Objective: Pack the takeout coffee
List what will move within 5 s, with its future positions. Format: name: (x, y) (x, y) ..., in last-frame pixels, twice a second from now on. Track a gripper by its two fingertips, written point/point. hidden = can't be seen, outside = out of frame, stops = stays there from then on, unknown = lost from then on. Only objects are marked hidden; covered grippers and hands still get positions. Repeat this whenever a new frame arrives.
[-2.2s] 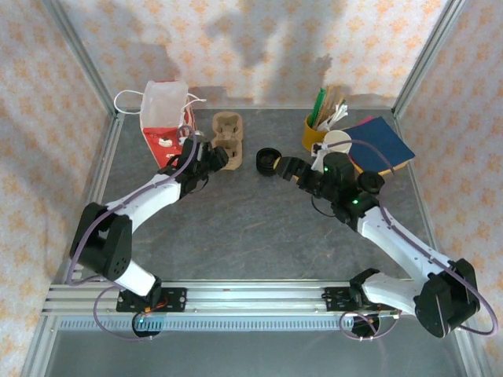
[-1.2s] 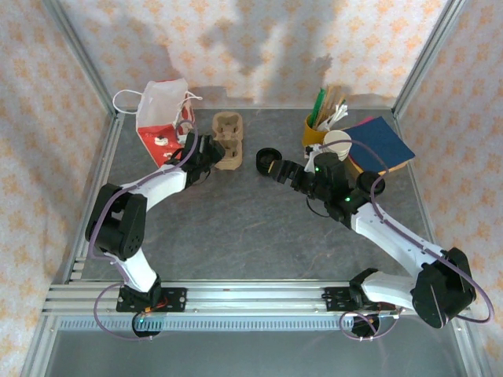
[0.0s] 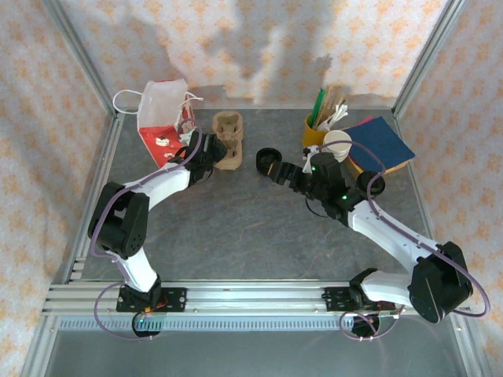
brown pulp cup carrier: (227, 139) (227, 139) (228, 138) (229, 138) (229, 138) (229, 138) (229, 138) (230, 137) (231, 134) (232, 131) (232, 130)
robot's left gripper: (209, 154)/(219, 147) (209, 155)/(218, 148) (211, 155)/(218, 150) (212, 150)/(218, 144) (210, 151)/(220, 144) (211, 155)/(220, 148) (213, 154)/(221, 147) (216, 154)/(223, 147) (217, 151)/(221, 147) (219, 147)/(220, 146) (220, 138)/(220, 138)
robot's right gripper: (272, 170)/(290, 176) (272, 170)/(290, 177) (271, 171)/(290, 178) (254, 159)/(273, 165) (237, 146)/(255, 152) (238, 146)/(256, 152) (241, 144)/(259, 150) (242, 144)/(260, 151) (243, 147)/(261, 154) (245, 149)/(262, 155) (257, 135)/(274, 142)

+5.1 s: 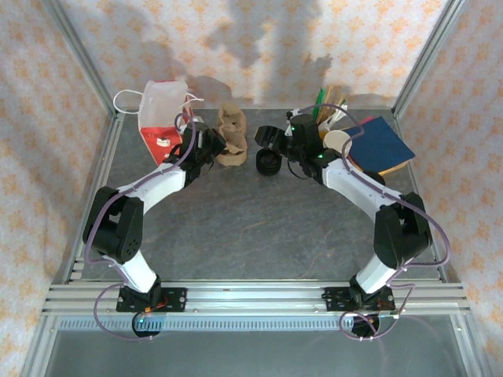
red and white paper bag: (166, 128) (166, 128) (167, 128) (167, 128) (167, 128) (167, 128) (167, 128) (159, 127) (149, 127) stops
brown pulp cup carrier: (232, 130) (229, 134) (227, 137) (224, 147) (222, 156) (212, 160) (205, 163) (200, 163) (196, 163) (223, 175) (255, 205)
robot's left gripper: (221, 138)/(221, 138) (220, 133)/(220, 133) (219, 142)/(219, 142) (215, 154)/(216, 154) (211, 149)/(211, 149) (208, 163)/(208, 163) (189, 181)/(201, 176) (196, 178)/(205, 176) (204, 175)/(204, 175) (228, 196)/(229, 196) (250, 223)/(257, 228)
robot's right gripper: (259, 134)/(277, 141) (268, 137)/(287, 133) (266, 156)/(283, 148) (265, 158)/(282, 150) (250, 159)/(266, 149) (231, 155)/(243, 146) (237, 161)/(249, 151) (240, 160)/(253, 150) (241, 160)/(254, 149) (258, 150)/(272, 142) (270, 163)/(286, 157)

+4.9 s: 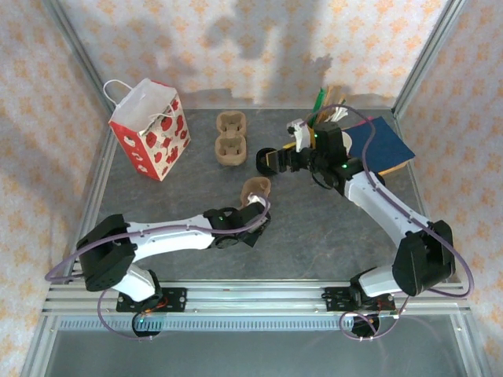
robot's left gripper: (253, 224)/(253, 224) (222, 191)/(242, 199) (182, 172)/(204, 171) (182, 173)/(204, 172) (182, 173)/(204, 172) (161, 152)/(186, 147) (90, 91)/(120, 79) (88, 100)/(114, 95) (108, 106)/(126, 104) (123, 104)/(133, 104) (128, 107)/(132, 107)
robot's right gripper: (268, 156)/(283, 149) (259, 179)/(276, 172) (250, 210)/(266, 195) (251, 216)/(265, 201) (253, 217)/(262, 207) (253, 214)/(260, 206) (251, 204)/(259, 196) stops

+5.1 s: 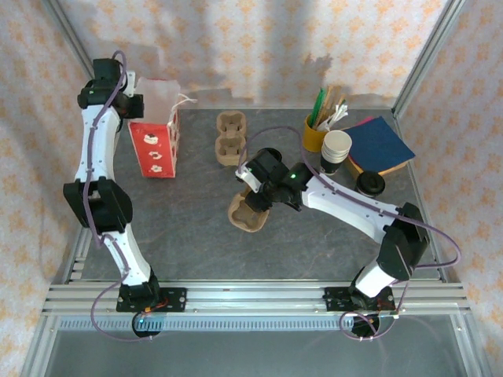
red and white paper bag: (156, 127) (179, 154) (202, 181) (219, 198) (226, 200) (228, 200) (227, 199) (228, 199) (229, 198) stops
brown pulp cup carrier: (255, 198) (254, 180) (252, 162) (245, 155) (235, 173) (232, 179) (232, 179) (233, 180) (234, 183) (235, 188) (237, 193)
robot's left gripper: (132, 109)/(134, 109) (138, 122)/(139, 122) (172, 164)/(173, 164) (198, 188)/(198, 188) (204, 186)/(205, 186) (206, 185)/(207, 185) (209, 186)/(209, 186) (210, 186)/(211, 186) (212, 187)/(213, 187) (214, 186)/(215, 186) (211, 184)/(211, 184)
robot's right gripper: (252, 201)/(260, 193) (248, 188)/(256, 178) (248, 164)/(257, 154) (245, 153)/(253, 142) (226, 173)/(232, 163) (228, 190)/(234, 181) (228, 185)/(235, 178) (231, 187)/(239, 180) (234, 189)/(243, 182) (238, 194)/(246, 186) (236, 201)/(244, 193)

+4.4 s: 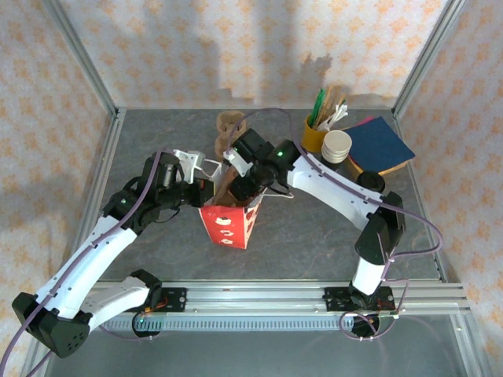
red and white paper bag: (231, 198) (232, 197) (233, 197) (233, 197) (232, 197) (231, 194) (232, 192) (232, 192) (233, 192) (247, 208) (250, 206)
brown pulp cup carrier: (235, 187) (236, 192) (238, 196) (239, 197) (239, 199) (238, 201) (237, 202) (237, 202) (237, 202) (246, 206) (247, 202)
robot's left gripper: (214, 186)/(215, 186) (211, 184)/(211, 184) (211, 184)/(212, 184) (211, 183)/(212, 183) (210, 184)/(211, 184) (209, 183)/(209, 183) (201, 181)/(215, 180) (192, 174)/(209, 174) (179, 155)/(198, 155) (165, 146)/(184, 144) (168, 146)/(187, 144)
robot's right gripper: (238, 192)/(246, 185) (236, 200)/(245, 191) (237, 206)/(245, 197) (235, 209)/(247, 196) (230, 199)/(243, 185) (223, 174)/(240, 160) (255, 139)/(278, 140) (256, 148)/(272, 152) (254, 160)/(256, 161) (260, 168)/(261, 168) (268, 168)/(268, 168)

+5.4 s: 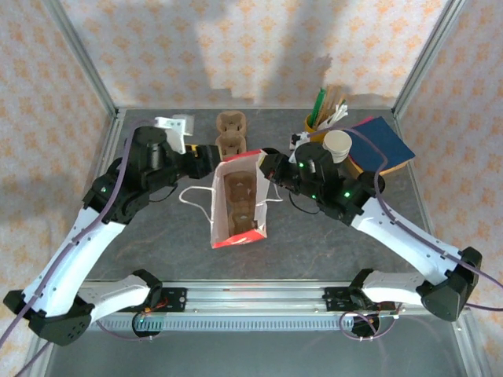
brown pulp cup carrier: (240, 203) (242, 209) hidden hidden hidden hidden hidden hidden hidden (244, 216) (244, 216)
robot's left gripper: (203, 148)/(219, 149) (233, 171)/(245, 172) (238, 199)/(245, 201) (239, 210)/(245, 211) (241, 221)/(244, 222) (241, 230)/(244, 231) (242, 236)/(244, 236) (243, 238)/(245, 238) (245, 229)/(247, 229) (249, 209)/(251, 210) (243, 175)/(244, 175)
robot's right gripper: (261, 162)/(261, 162) (267, 168)/(267, 168) (271, 171)/(271, 171) (270, 171)/(270, 172) (272, 172)/(272, 172) (274, 172)/(274, 172) stops

